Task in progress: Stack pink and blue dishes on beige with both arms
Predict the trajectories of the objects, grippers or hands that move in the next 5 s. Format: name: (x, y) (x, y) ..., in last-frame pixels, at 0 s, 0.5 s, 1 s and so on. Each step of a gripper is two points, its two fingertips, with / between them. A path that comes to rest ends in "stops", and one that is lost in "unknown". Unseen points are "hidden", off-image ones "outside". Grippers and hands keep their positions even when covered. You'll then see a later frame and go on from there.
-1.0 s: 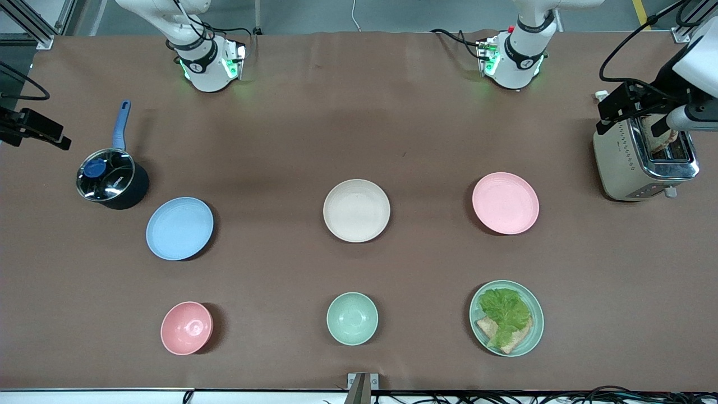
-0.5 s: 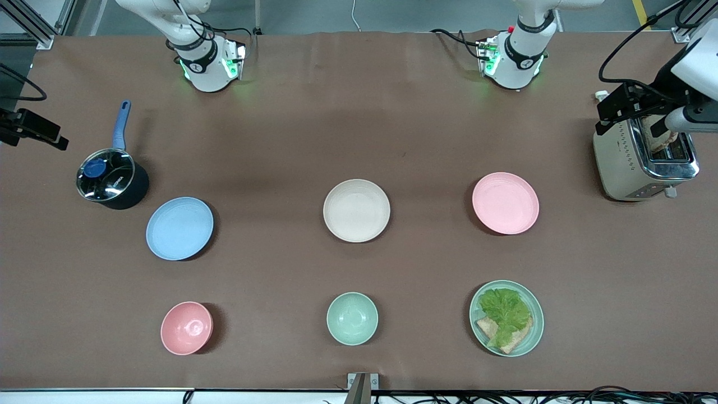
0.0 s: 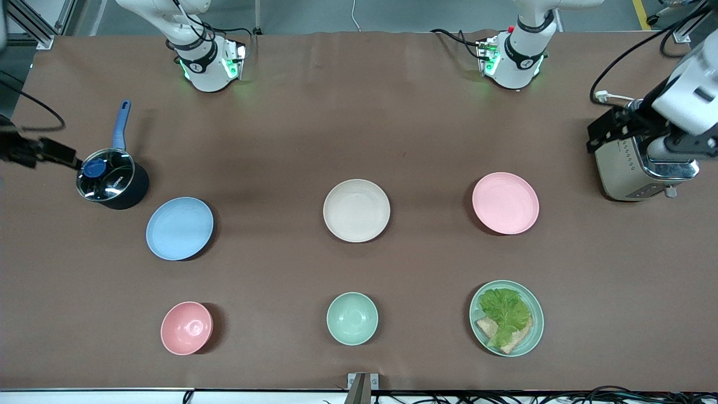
pink plate: (505, 203) (505, 203) (505, 203) (504, 203) (502, 203) (505, 199) (438, 184) (385, 193) (365, 200) (355, 205) (356, 208)
blue plate: (179, 228) (179, 228) (179, 228) (180, 228) (182, 228) (177, 227) (163, 223) (185, 221) (205, 219) (227, 216) (263, 209)
robot's left gripper: (589, 151)/(636, 152) (549, 190)/(586, 196) (528, 213)/(557, 224) (520, 210)/(542, 220) (522, 213)/(529, 216) (537, 211)/(538, 212) (470, 192)/(471, 193) (413, 194)/(414, 194) (394, 201)/(395, 201) (383, 200)/(385, 200) (381, 203)/(401, 203)
robot's right gripper: (38, 166)/(80, 168) (99, 205)/(127, 203) (131, 223)/(151, 219) (147, 226)/(162, 222) (159, 224)/(162, 223) (154, 224)/(155, 223) (132, 214)/(134, 214) (154, 211)/(155, 212) (174, 207)/(176, 208) (198, 208)/(200, 208) (230, 202)/(232, 202)

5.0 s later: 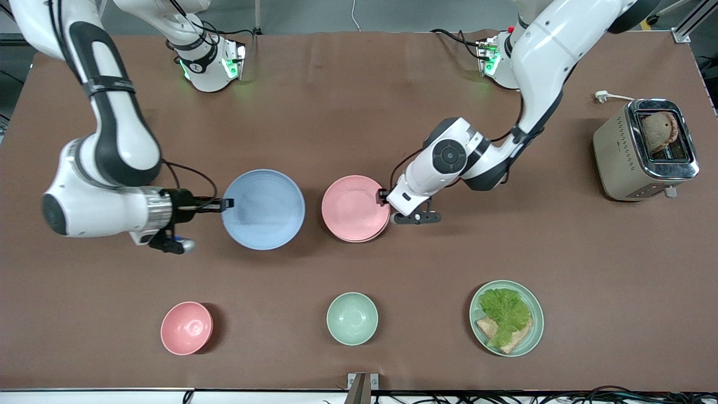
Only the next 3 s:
blue plate: (264, 209) (315, 202) (343, 202) (349, 205) (355, 207) stops
robot's left gripper: (382, 203)/(401, 203) (452, 217)/(489, 217) (536, 172)/(581, 177) (597, 127)/(647, 130) (609, 122)/(660, 126) (608, 132)/(658, 136) (607, 133)/(657, 136)
robot's right gripper: (231, 202)/(232, 202) (285, 195)/(287, 195) (317, 195)/(319, 195) (320, 193)/(326, 193) (274, 207)/(300, 207) (164, 197)/(197, 201) (40, 163)/(81, 172)

